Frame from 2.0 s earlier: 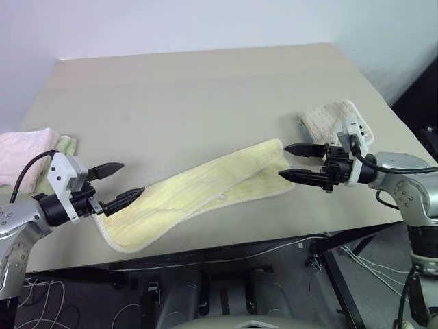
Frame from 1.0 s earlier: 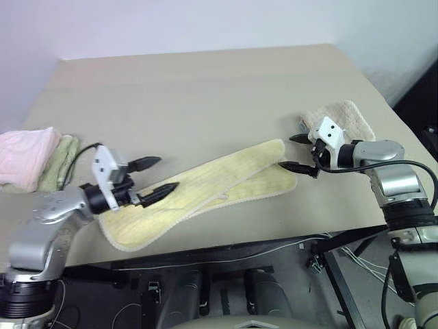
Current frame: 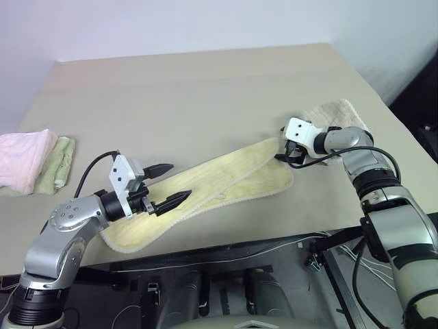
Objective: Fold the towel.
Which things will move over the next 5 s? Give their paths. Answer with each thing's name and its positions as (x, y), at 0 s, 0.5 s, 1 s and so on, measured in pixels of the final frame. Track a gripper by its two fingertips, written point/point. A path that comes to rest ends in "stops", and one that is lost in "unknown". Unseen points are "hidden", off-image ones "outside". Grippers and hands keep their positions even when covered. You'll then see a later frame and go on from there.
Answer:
yellow towel: (194, 193) (194, 193) (196, 187) (204, 161) (207, 142) (210, 130) (210, 132) (206, 127) (186, 106) (180, 98) (184, 132)
left gripper: (174, 165)/(192, 191) (164, 160)/(184, 184) (161, 170)/(180, 196) (160, 180)/(177, 209) (169, 181)/(185, 210) (178, 180)/(192, 209) (184, 184)/(194, 207) (174, 185)/(175, 188) (107, 108)/(108, 111) (78, 74)/(79, 77) (88, 116)/(89, 119)
right gripper: (281, 130)/(274, 157) (270, 139)/(272, 151) (266, 128)/(267, 132) (259, 66)/(258, 72) (262, 34)/(260, 40) (264, 16)/(262, 22) (264, 23)/(262, 28) (268, 27)/(266, 32) (280, 36)/(280, 39) (286, 51)/(285, 55) (288, 111)/(286, 117)

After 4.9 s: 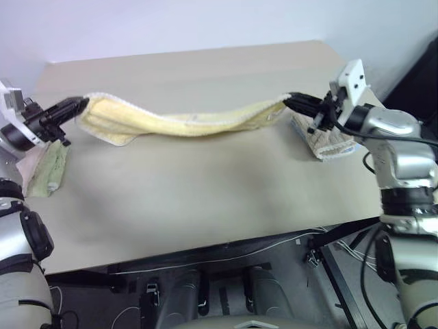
yellow towel: (183, 122) (188, 173) (194, 205) (191, 200) (189, 195) stops
left gripper: (88, 98)/(89, 101) (86, 188)/(88, 191) (79, 228)/(80, 230) (87, 206)/(88, 208) (95, 184)/(96, 187) (101, 165)/(104, 169) (104, 145)/(116, 157) (125, 131)/(142, 151) (171, 156)/(186, 178) (189, 174)/(202, 197) (190, 178)/(204, 203)
right gripper: (285, 96)/(283, 101) (300, 173)/(297, 179) (321, 222)/(319, 229) (306, 200)/(303, 206) (290, 178)/(288, 184) (284, 164)/(282, 169) (295, 168)/(297, 171) (309, 175)/(315, 178) (293, 184)/(299, 195) (285, 185)/(291, 201) (289, 189)/(292, 195)

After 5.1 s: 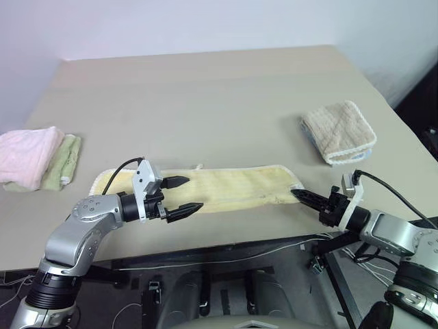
yellow towel: (191, 193) (212, 195) (196, 194) (186, 195) (183, 195) stops
left gripper: (190, 179)/(204, 204) (195, 169)/(209, 195) (192, 171)/(206, 195) (190, 170)/(204, 196) (187, 171)/(201, 196) (189, 169)/(203, 193) (208, 170)/(216, 184) (227, 171)/(229, 175) (213, 173)/(215, 179) (181, 166)/(187, 178) (149, 159)/(158, 177)
right gripper: (290, 191)/(292, 194) (313, 189)/(315, 192) (268, 183)/(269, 185) (236, 199)/(234, 201) (224, 198)/(219, 204) (219, 193)/(211, 205) (226, 178)/(221, 185) (233, 163)/(231, 166) (231, 161)/(229, 165) (226, 167)/(223, 174) (222, 173)/(216, 183)

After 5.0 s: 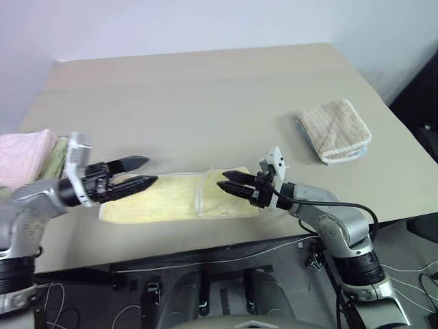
yellow towel: (182, 195) (182, 195) (182, 195) (182, 195) (182, 195) (184, 190) (194, 188) (205, 190) (216, 193) stops
left gripper: (149, 159)/(158, 177) (90, 179)/(114, 184) (106, 215)/(104, 221) (116, 195)/(105, 215) (123, 202)/(115, 219) (129, 177)/(125, 184) (154, 166)/(153, 168) (191, 181)/(191, 184) (229, 196)/(230, 199) (224, 167)/(233, 181) (209, 156)/(215, 168)
right gripper: (222, 173)/(216, 183) (209, 163)/(200, 190) (200, 167)/(191, 195) (205, 167)/(195, 195) (209, 167)/(197, 194) (216, 162)/(205, 188) (233, 154)/(220, 177) (257, 147)/(239, 164) (281, 140)/(258, 151) (277, 136)/(256, 149) (248, 148)/(239, 155)

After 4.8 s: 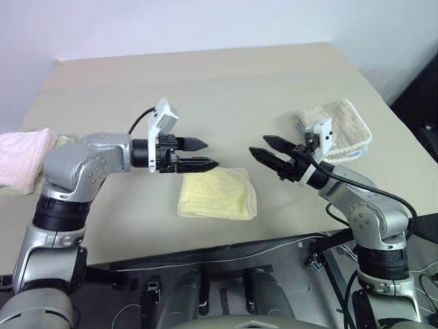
yellow towel: (217, 193) (217, 193) (217, 193) (217, 193) (217, 193) (216, 193) (213, 192) (209, 192) (220, 172) (265, 114) (335, 88)
left gripper: (209, 145)/(219, 164) (210, 173)/(210, 175) (220, 193)/(220, 195) (208, 197)/(208, 199) (178, 190)/(186, 209) (168, 187)/(181, 212) (172, 185)/(185, 211) (173, 184)/(186, 209) (170, 180)/(183, 204) (164, 172)/(178, 194) (170, 174)/(184, 195)
right gripper: (263, 136)/(248, 147) (227, 165)/(226, 167) (222, 171)/(222, 173) (227, 167)/(222, 172) (254, 173)/(244, 179) (254, 186)/(252, 191) (236, 193)/(246, 197) (231, 190)/(237, 193) (241, 168)/(243, 170) (281, 103)/(283, 105) (346, 78)/(346, 82)

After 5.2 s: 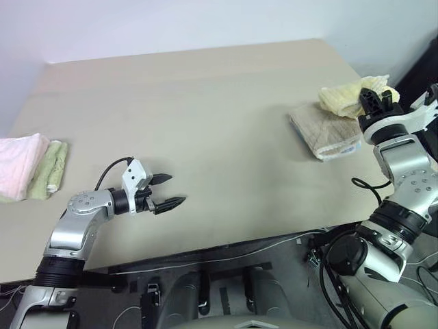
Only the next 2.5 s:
yellow towel: (356, 97) (363, 68) (337, 109) (342, 116) (341, 118) (348, 119)
right gripper: (363, 88)/(362, 93) (372, 57)/(372, 62) (344, 110)/(344, 114) (349, 126)/(348, 130) (344, 132)/(345, 138) (358, 128)/(363, 147)

